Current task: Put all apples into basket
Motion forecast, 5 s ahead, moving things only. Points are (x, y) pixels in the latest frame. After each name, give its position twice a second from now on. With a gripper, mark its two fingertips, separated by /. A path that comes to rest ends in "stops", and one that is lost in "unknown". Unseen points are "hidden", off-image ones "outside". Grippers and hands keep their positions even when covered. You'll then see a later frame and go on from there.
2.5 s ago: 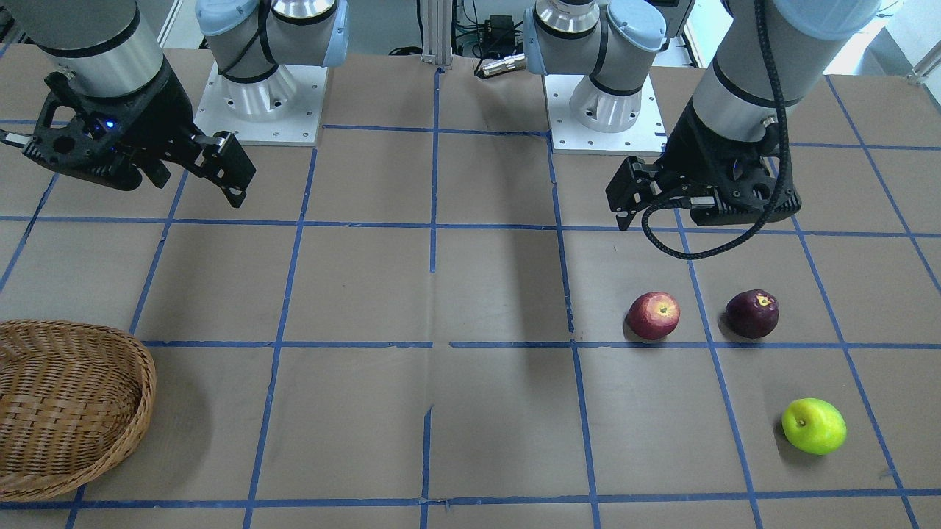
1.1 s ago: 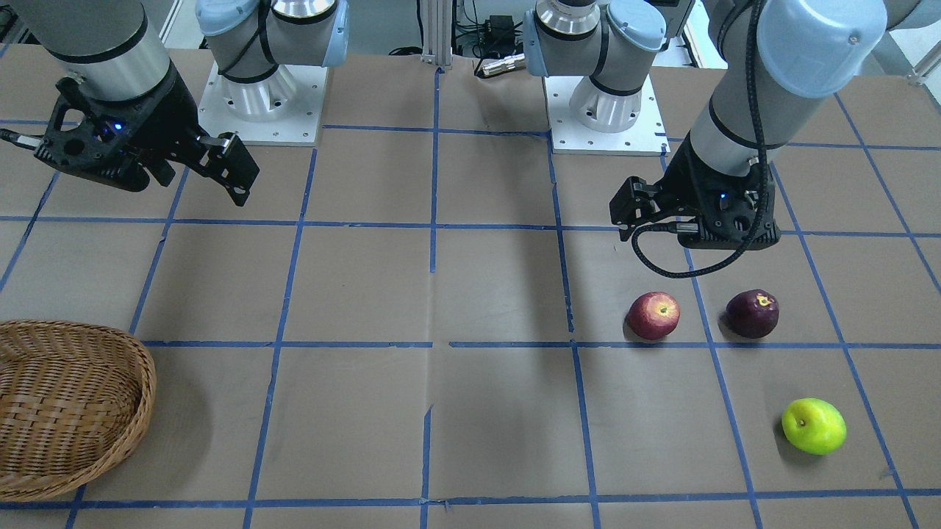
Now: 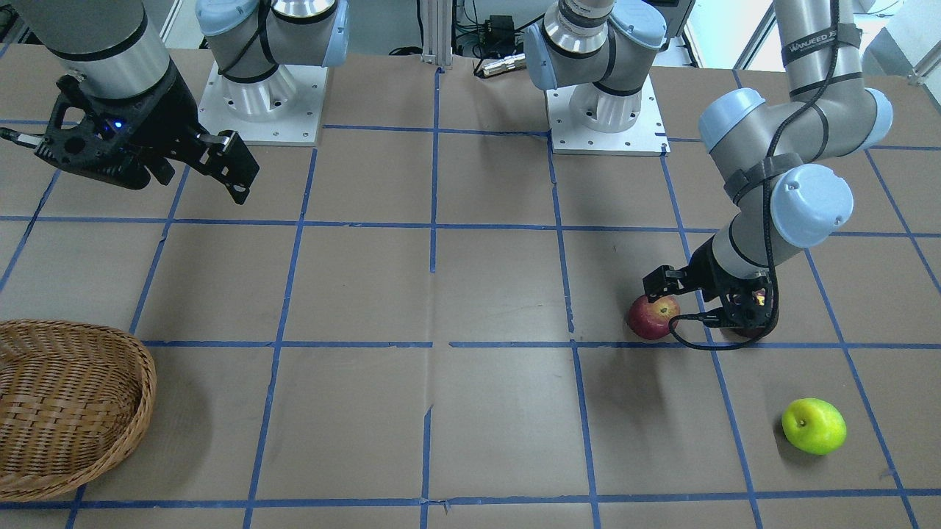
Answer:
red apple: (653, 316) (653, 316) (653, 316) (642, 318) (598, 328) (545, 338) (474, 345) (432, 350) stops
robot's left gripper: (701, 295)/(651, 296) (684, 304)/(637, 304) (676, 311)/(631, 312) (676, 323)/(638, 323) (648, 329)/(607, 330) (532, 341)/(488, 346) (468, 348)/(425, 355) (458, 347)/(414, 353) (501, 355)/(442, 362) (683, 321)/(616, 322) (789, 264)/(725, 270)
robot's right gripper: (242, 198)/(173, 181) (240, 191)/(170, 173) (226, 189)/(154, 170) (233, 190)/(163, 172) (238, 188)/(169, 170) (244, 186)/(176, 169) (255, 180)/(185, 169) (258, 190)/(188, 181) (263, 268)/(196, 258) (325, 320)/(265, 303) (406, 344)/(354, 322)

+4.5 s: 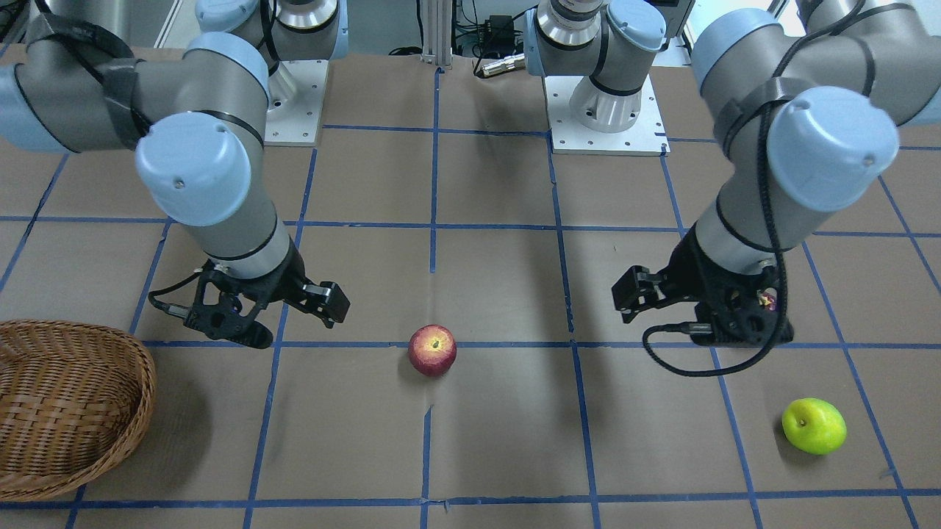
red apple: (432, 350) (434, 351) (435, 353) (437, 354) (437, 354) (437, 354) (436, 355) (417, 354) (283, 344) (150, 334) (31, 333)
dark purple apple: (751, 313) (751, 313) (751, 313) (751, 313) (751, 313) (751, 313) (756, 315) (754, 319) (687, 321) (619, 322) (551, 327)
robot's left gripper: (691, 316)/(624, 317) (793, 263)/(729, 269) (827, 273)/(771, 276) (815, 289)/(769, 289) (798, 297)/(753, 297) (777, 306)/(735, 306) (770, 308)/(730, 308) (785, 312)/(748, 312) (778, 306)/(736, 303) (696, 300)/(651, 297) (565, 319)/(519, 320)
robot's right gripper: (330, 321)/(271, 304) (410, 345)/(358, 322) (451, 349)/(403, 327) (466, 358)/(419, 336) (466, 359)/(419, 337) (467, 355)/(418, 332) (465, 357)/(419, 334) (455, 361)/(414, 340) (405, 355)/(360, 331) (200, 321)/(147, 298) (51, 347)/outside

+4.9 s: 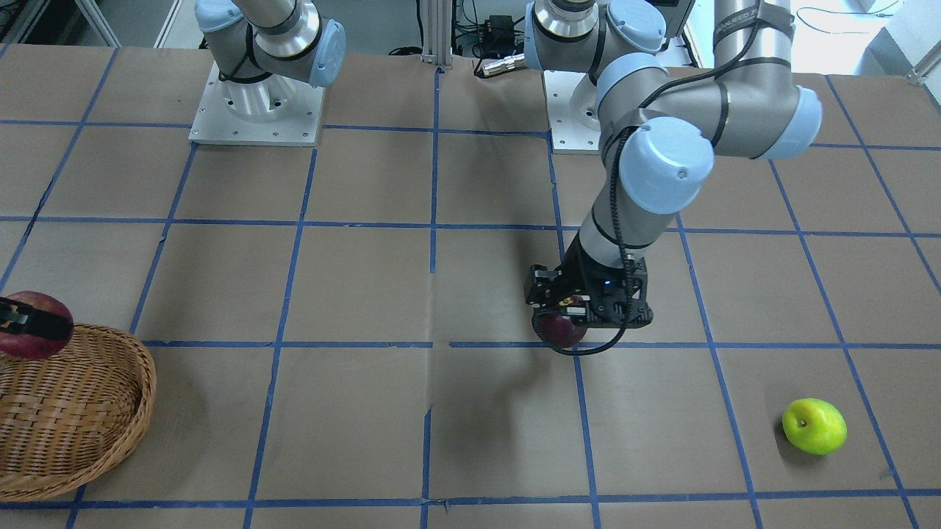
red apple: (32, 325) (23, 393) (32, 401) (37, 397) stops
dark purple apple: (560, 323) (480, 351) (449, 354) (437, 355) stops
robot's left gripper: (578, 315)/(531, 315) (501, 340)/(456, 345) (464, 339)/(421, 348) (476, 337)/(421, 349) (598, 322)/(536, 327) (805, 324)/(739, 324) (873, 345)/(826, 345) (871, 389)/(832, 387) (851, 413)/(813, 408) (837, 431)/(797, 424) (840, 442)/(802, 434)
robot's right gripper: (59, 338)/(1, 324) (47, 401)/outside (63, 404)/(11, 394) (63, 396)/(7, 387) (44, 386)/outside (142, 346)/(73, 330) (330, 353)/(269, 331) (415, 369)/(361, 345) (448, 376)/(397, 353) (456, 375)/(406, 353) (462, 372)/(414, 351)

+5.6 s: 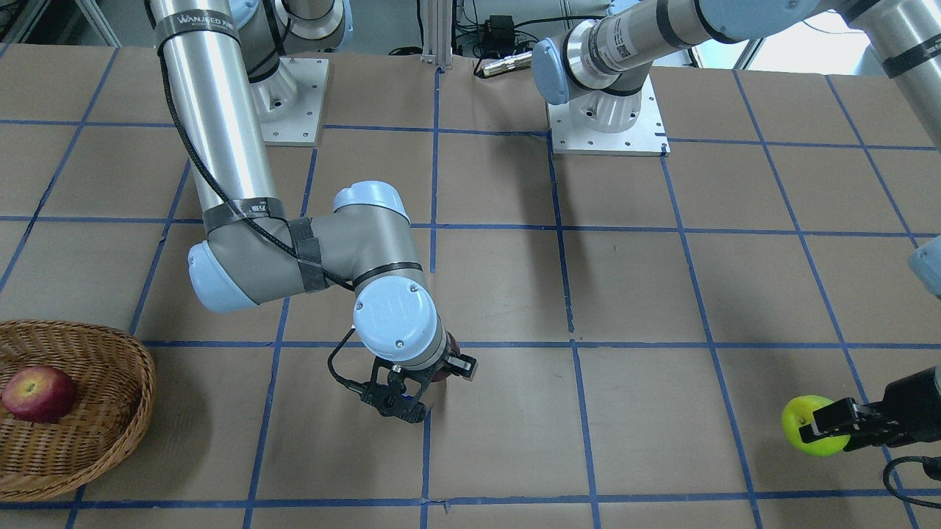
dark purple apple: (432, 356) (236, 362) (52, 359) hidden hidden hidden hidden hidden hidden hidden hidden
green apple: (813, 425) (719, 413) (586, 403) (485, 388) (454, 374) (447, 360) stops
robot's left gripper: (838, 443)/(802, 436) (771, 437)/(730, 430) (598, 416)/(553, 419) (494, 397)/(449, 404) (470, 380)/(426, 386) (468, 359)/(418, 365) (513, 361)/(451, 365) (632, 309)/(560, 306) (675, 264)/(603, 263) (682, 254)/(610, 254) (685, 254)/(613, 254)
robot's right gripper: (453, 367)/(409, 349) (305, 378)/(255, 359) (59, 369)/outside outside outside outside outside (52, 316)/outside (256, 335)/(192, 310) (399, 368)/(347, 339) (457, 376)/(405, 353)

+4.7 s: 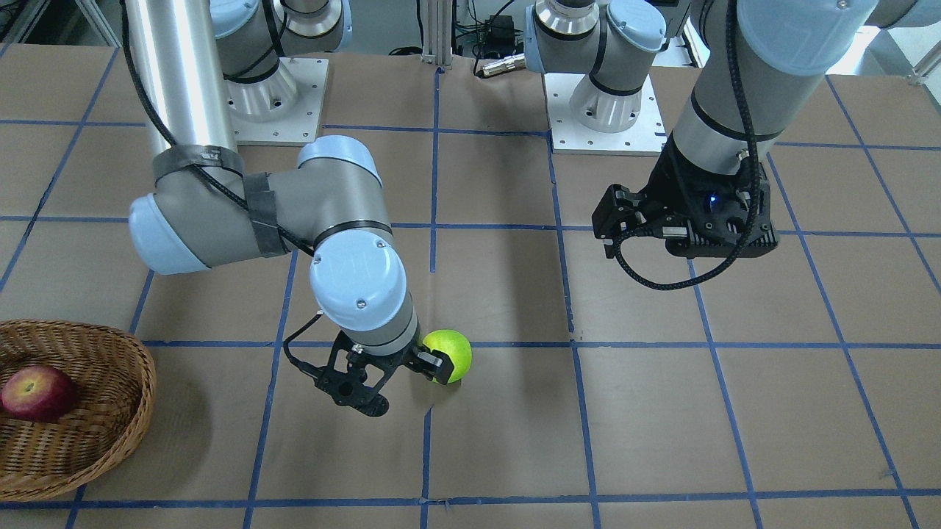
green apple: (445, 357) (445, 357) (448, 358) (455, 362) (367, 361) (167, 360) (72, 362) (79, 367) (85, 372) stops
robot's right gripper: (428, 372)/(376, 344) (466, 376)/(414, 355) (478, 370)/(427, 353) (482, 366)/(435, 352) (461, 370)/(417, 355) (226, 382)/(173, 365) (66, 388)/(11, 374) (85, 393)/(35, 380) (104, 396)/(46, 383) (79, 339)/(12, 324) (183, 237)/(113, 219)

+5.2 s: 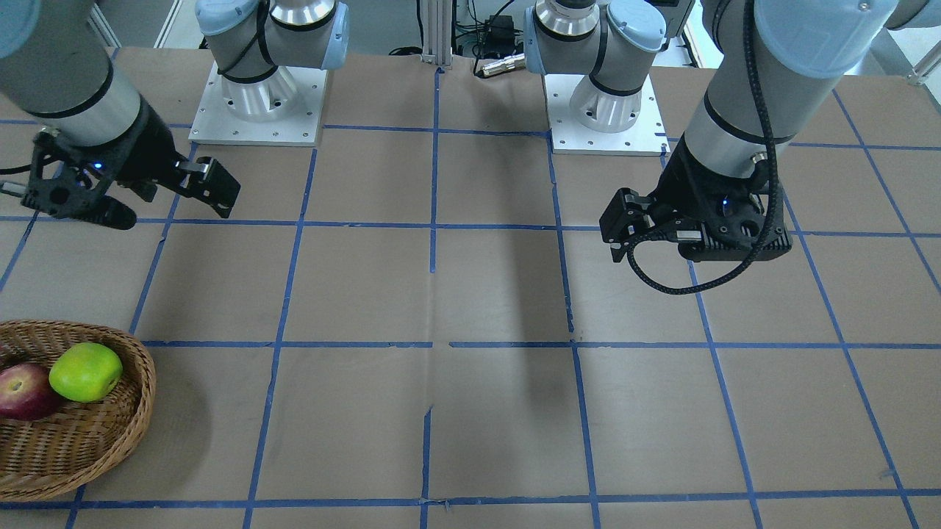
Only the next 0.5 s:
robot's right gripper: (229, 207)/(160, 192) (248, 164)/(179, 151)

